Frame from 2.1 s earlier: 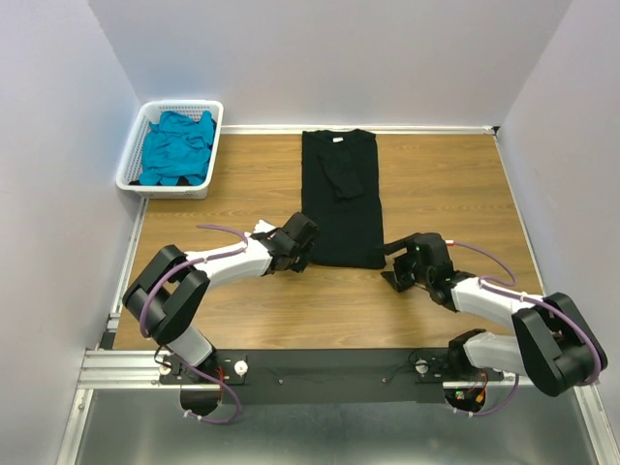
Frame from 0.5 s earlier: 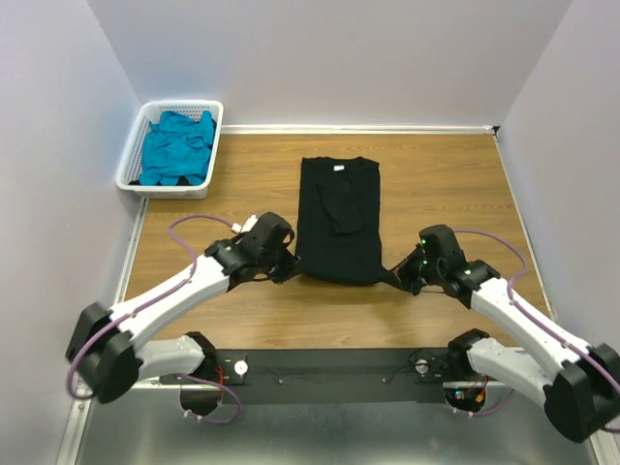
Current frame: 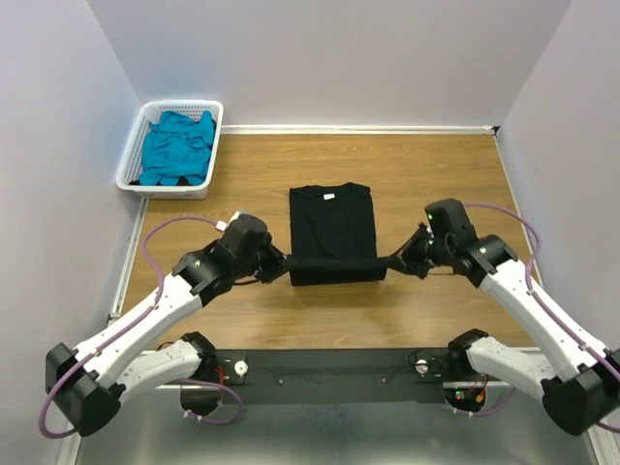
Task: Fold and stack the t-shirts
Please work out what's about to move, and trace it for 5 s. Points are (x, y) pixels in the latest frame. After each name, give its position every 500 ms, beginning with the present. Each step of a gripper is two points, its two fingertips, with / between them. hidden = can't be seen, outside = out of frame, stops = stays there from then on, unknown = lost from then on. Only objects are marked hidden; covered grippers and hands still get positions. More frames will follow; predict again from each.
black t-shirt: (334, 235) (335, 225) (334, 216) (329, 212) (329, 228) (328, 249) (325, 256) (315, 254) (306, 255) (306, 255) (323, 253)
robot's left gripper: (295, 262)/(295, 262) (292, 212)/(292, 212) (294, 202)/(294, 202) (291, 209)/(291, 209) (289, 219)/(289, 219) (288, 258)/(288, 258) (283, 245)/(283, 245) (280, 252)/(280, 252) (250, 251)/(268, 237) (251, 213)/(260, 209) (268, 237)/(274, 235)
robot's right gripper: (385, 262)/(385, 262) (380, 216)/(380, 216) (372, 201)/(372, 201) (365, 198)/(365, 198) (361, 213)/(361, 213) (370, 254)/(370, 254) (362, 231)/(362, 231) (354, 229)/(354, 229) (352, 211)/(368, 218) (313, 252)/(328, 253) (329, 261)/(344, 261)

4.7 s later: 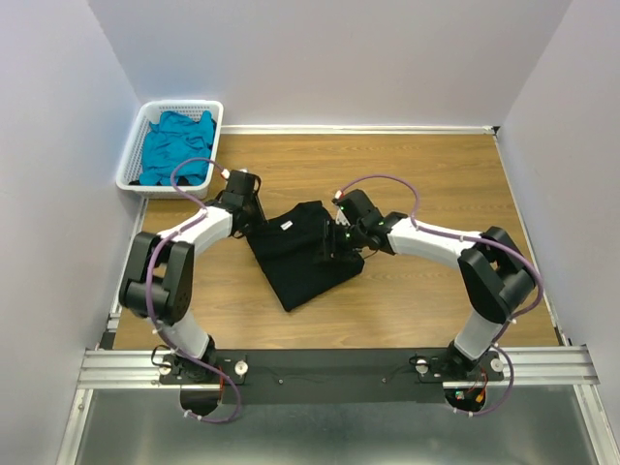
black t-shirt: (306, 255) (331, 252) (341, 255) (350, 258) stops
robot's left gripper: (258, 226)/(264, 224) (288, 253)/(294, 252) (308, 274)/(325, 269) (297, 262)/(312, 256) (304, 259)/(313, 256) (313, 258)/(313, 258) (304, 258)/(308, 257) (319, 246)/(322, 245) (330, 256)/(331, 255) stops
robot's right gripper: (314, 262)/(328, 263) (348, 248)/(364, 248) (359, 216)/(379, 214) (322, 253)/(342, 252) (333, 256)/(337, 256) (336, 252)/(336, 252) (337, 248)/(337, 248) (338, 246)/(338, 246) (337, 247)/(337, 247) (331, 248)/(331, 248) (323, 253)/(323, 253)

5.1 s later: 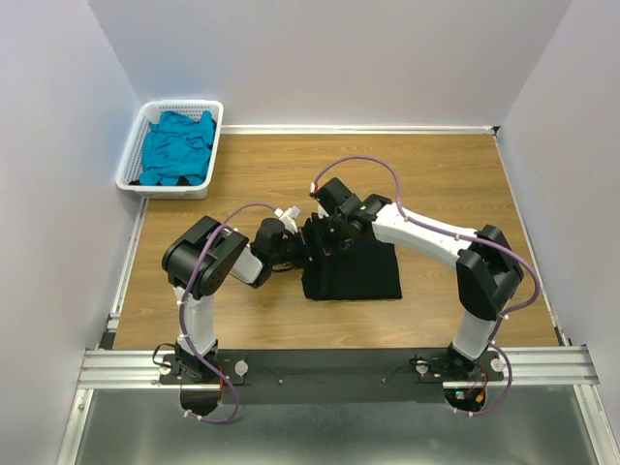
black t-shirt: (351, 258) (350, 258) (350, 257) (350, 257) (350, 258) (350, 258) (350, 258) (340, 256) (338, 256) (341, 250) (339, 249)
robot's left gripper: (330, 256)/(331, 255) (330, 256)/(331, 255) (330, 255)/(331, 255) (325, 254)/(330, 252) (297, 245)/(313, 237) (302, 264)/(318, 259) (321, 280)/(324, 280) (304, 272)/(315, 269) (308, 216)/(319, 213) (308, 217)/(314, 214) (298, 205)/(315, 200)
robot's right gripper: (322, 255)/(322, 255) (319, 256)/(319, 256) (317, 254)/(317, 254) (314, 243)/(332, 240) (340, 247)/(361, 244) (375, 252)/(390, 252) (389, 277)/(391, 278) (394, 279)/(395, 280) (373, 220)/(375, 221) (378, 226)/(379, 226) (367, 222)/(368, 223)

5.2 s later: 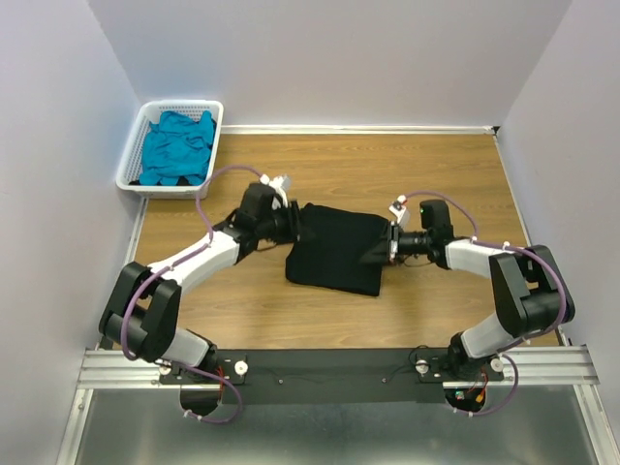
black t-shirt: (338, 249) (338, 249) (340, 230) (338, 224) (338, 224) (336, 223) (334, 223) (336, 222) (338, 224) (336, 230) (333, 230)
robot's left gripper: (306, 234)/(314, 233) (295, 264)/(295, 264) (303, 205)/(305, 204) (291, 185)/(309, 182) (306, 234)/(322, 233) (287, 227)/(304, 225) (320, 192)/(337, 192) (328, 213)/(343, 213) (330, 214)/(345, 213) (331, 214)/(345, 213) (316, 213)/(338, 211)
robot's right gripper: (361, 260)/(362, 261) (367, 284)/(367, 284) (331, 279)/(332, 280) (343, 226)/(344, 227) (372, 213)/(386, 221) (369, 224)/(383, 233) (364, 222)/(376, 232) (359, 223)/(369, 234) (357, 234)/(364, 244) (361, 262)/(368, 272) (367, 224)/(375, 229)

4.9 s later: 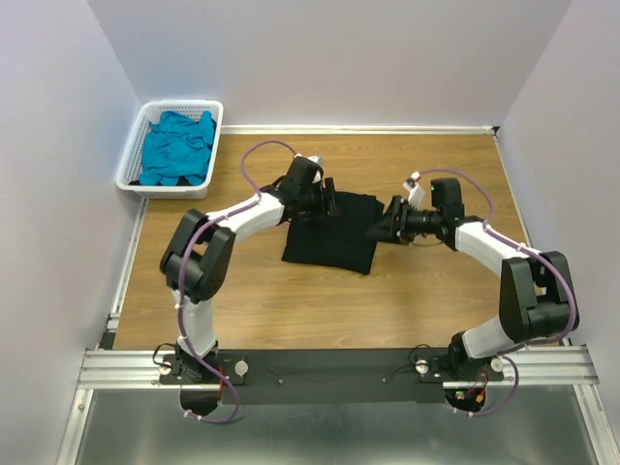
black t-shirt: (333, 230) (333, 230) (333, 230) (333, 230) (333, 230) (334, 229) (338, 231) (344, 231) (348, 232) (348, 232) (350, 227)
robot's left gripper: (320, 216)/(340, 214) (275, 191)/(298, 188) (286, 180)/(306, 182) (298, 186)/(308, 188) (305, 187)/(305, 187) (305, 183)/(305, 183) (308, 180)/(316, 182) (299, 182)/(316, 185) (301, 198)/(315, 198) (311, 218)/(321, 218) (312, 231)/(318, 230)
robot's right gripper: (366, 234)/(374, 239) (368, 197)/(375, 200) (370, 194)/(377, 197) (368, 195)/(373, 197) (370, 195)/(370, 195) (375, 191)/(375, 191) (383, 201)/(383, 201) (389, 195)/(389, 195) (395, 218)/(407, 224) (339, 231)/(343, 234) (349, 257)/(350, 258)

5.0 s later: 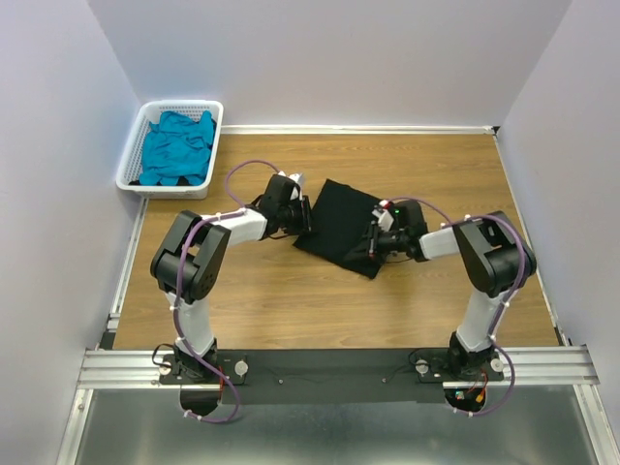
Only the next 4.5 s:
black t-shirt: (350, 228) (348, 223) (348, 223) (347, 223) (344, 223) (347, 218) (356, 208) (365, 197) (404, 179) (447, 166)
robot's left gripper: (311, 231)/(318, 230) (317, 246)/(325, 244) (317, 247)/(325, 245) (310, 245)/(328, 241) (284, 203)/(312, 203) (232, 203)/(263, 200) (224, 201)/(255, 197) stops
robot's right gripper: (345, 259)/(347, 260) (367, 211)/(370, 213) (360, 184)/(362, 187) (368, 180)/(379, 188) (389, 230)/(409, 245) (379, 240)/(398, 255) (378, 235)/(386, 241) (400, 208)/(400, 208) (477, 176)/(477, 176) (503, 177)/(503, 177)

